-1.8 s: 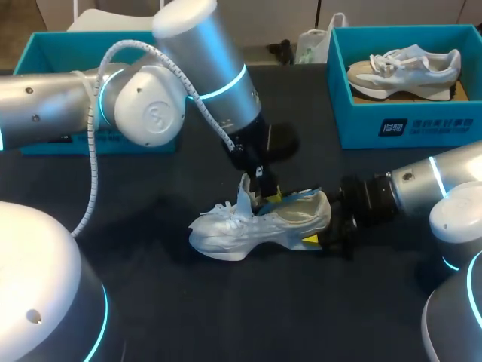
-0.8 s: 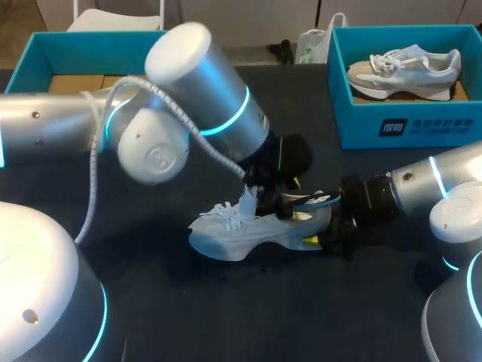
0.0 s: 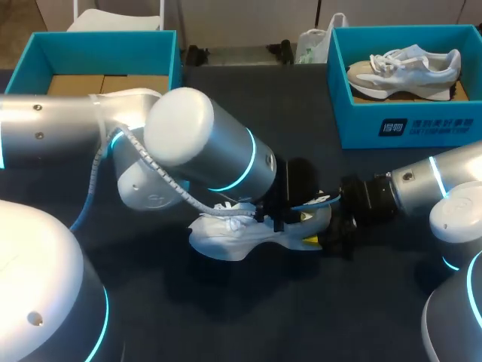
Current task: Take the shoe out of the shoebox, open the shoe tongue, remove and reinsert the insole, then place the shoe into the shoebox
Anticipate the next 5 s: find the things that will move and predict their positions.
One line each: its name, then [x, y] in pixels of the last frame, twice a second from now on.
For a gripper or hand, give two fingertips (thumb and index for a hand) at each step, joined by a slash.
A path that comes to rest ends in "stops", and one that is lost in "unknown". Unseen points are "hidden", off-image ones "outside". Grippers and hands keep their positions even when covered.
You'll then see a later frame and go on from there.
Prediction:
blue and black insole: [285, 207] [285, 207] [288, 205] [301, 190] [320, 156] [329, 127] [328, 128] [328, 121] [320, 104] [312, 96] [307, 95]
human hand: outside outside outside outside outside outside [60, 73]/[70, 83] [52, 45]/[61, 54] [45, 66]/[53, 77] [33, 89]/[40, 103] [15, 80]/[22, 97]
robot's left gripper: [299, 198]/[301, 216] [303, 200]/[304, 215] [306, 204]/[307, 206] [319, 185]/[319, 188] [345, 144]/[345, 146] [350, 107]/[351, 109] [348, 111]/[349, 113] [353, 99]/[354, 100] [336, 69]/[336, 69] [326, 59]/[326, 59] [323, 57]/[323, 56]

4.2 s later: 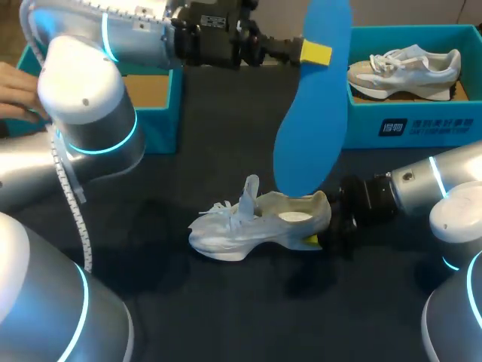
blue and black insole: [316, 97] [310, 96] [305, 95] [294, 104] [289, 116] [288, 119] stops
human hand: [44, 94]/[51, 106] [26, 85]/[33, 100] [7, 77]/[15, 95] [31, 20]/[38, 31] [116, 30]/[128, 36] outside outside outside outside [290, 26]/[303, 32] [363, 83]/[361, 100]
robot's left gripper: [330, 58]/[330, 57] [324, 61]/[324, 61] [319, 52]/[319, 51] [306, 55]/[306, 54] [300, 64]/[300, 63] [296, 71]/[297, 70] stops
robot's right gripper: [304, 242]/[301, 214] [304, 242]/[301, 214] [304, 242]/[301, 214] [304, 242]/[301, 214] [304, 242]/[301, 214] [304, 242]/[301, 214] [304, 242]/[301, 214] [304, 245]/[301, 213] [309, 240]/[306, 209] [317, 235]/[314, 204] [325, 223]/[322, 190]

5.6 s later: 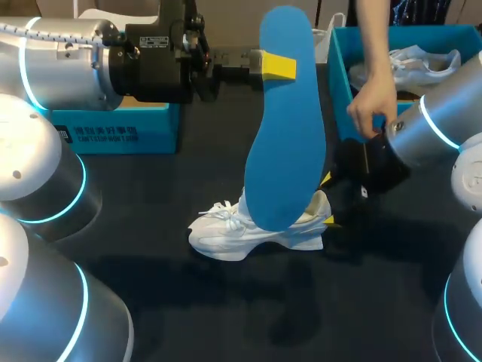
human hand: [390, 128]/[376, 137] [382, 121]/[369, 131] [374, 114]/[362, 126] [364, 109]/[350, 122] [354, 110]/[343, 122] [350, 113]/[339, 125] [349, 115]/[337, 127] outside outside outside outside
robot's right gripper: [327, 224]/[325, 190] [328, 223]/[325, 189] [328, 214]/[325, 180] [326, 212]/[322, 177] [322, 213]/[316, 177] [321, 215]/[315, 179] [321, 215]/[315, 179] [312, 204]/[308, 168] [287, 202]/[285, 169] [277, 212]/[278, 186] [276, 213]/[276, 198]

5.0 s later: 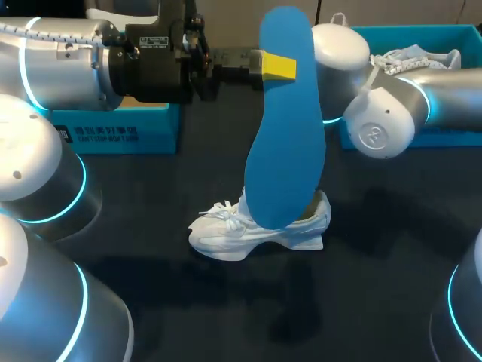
white sneaker: [260, 227] [261, 227] [256, 196] [262, 191] [272, 199] [282, 208] [271, 221] stops
robot's right gripper: [276, 213]/[276, 198] [278, 211]/[278, 210] [280, 195]/[280, 194] [283, 198]/[284, 198] [292, 205]/[293, 204] [299, 216]/[300, 216] [289, 230]/[290, 230] [275, 230]/[291, 231] [271, 220]/[303, 231] [291, 213]/[315, 226] [293, 215]/[316, 228]

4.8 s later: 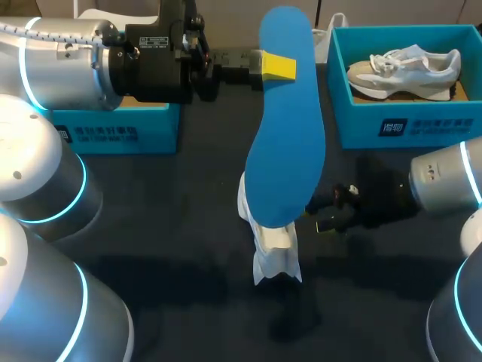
blue and black insole: [286, 121] [286, 121] [286, 121] [286, 121] [286, 121] [282, 119] [265, 105] [252, 98] [242, 124] [232, 151] [234, 151]
robot's left gripper: [296, 72]/[296, 71] [296, 72]/[296, 71] [296, 72]/[296, 71] [296, 72]/[296, 71] [296, 72]/[296, 71] [296, 78]/[296, 77] [265, 85]/[265, 86] [259, 87]/[259, 89] [241, 134]/[241, 137] [230, 157]/[230, 159] [230, 162]/[230, 164]
robot's right gripper: [294, 215]/[316, 228] [290, 202]/[310, 216] [320, 162]/[330, 186] [350, 150]/[349, 180] [342, 138]/[342, 167] [339, 134]/[339, 164] stops

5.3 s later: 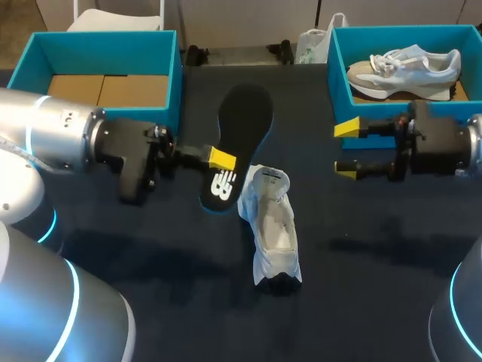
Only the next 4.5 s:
blue and black insole: [238, 147] [256, 152] [275, 162] [292, 162] [298, 166] [304, 167] [310, 179] [308, 183] [303, 181] [303, 180]
robot's left gripper: [234, 166]/[234, 167] [252, 173]/[252, 174] [277, 179]/[277, 180] [295, 181]/[294, 182] [299, 186]/[298, 187] [294, 181]/[289, 190] [279, 150]/[259, 168] [284, 144]/[256, 163] [306, 127]/[264, 151] [308, 112]/[261, 135]
robot's right gripper: [335, 135]/[336, 166] [307, 132]/[310, 162] [296, 136]/[297, 150] [293, 137]/[294, 152] [298, 145]/[298, 148] [304, 153]/[304, 155] [310, 167]/[311, 168] [308, 174]/[308, 175] [303, 167]/[303, 168] [301, 166]/[301, 167]

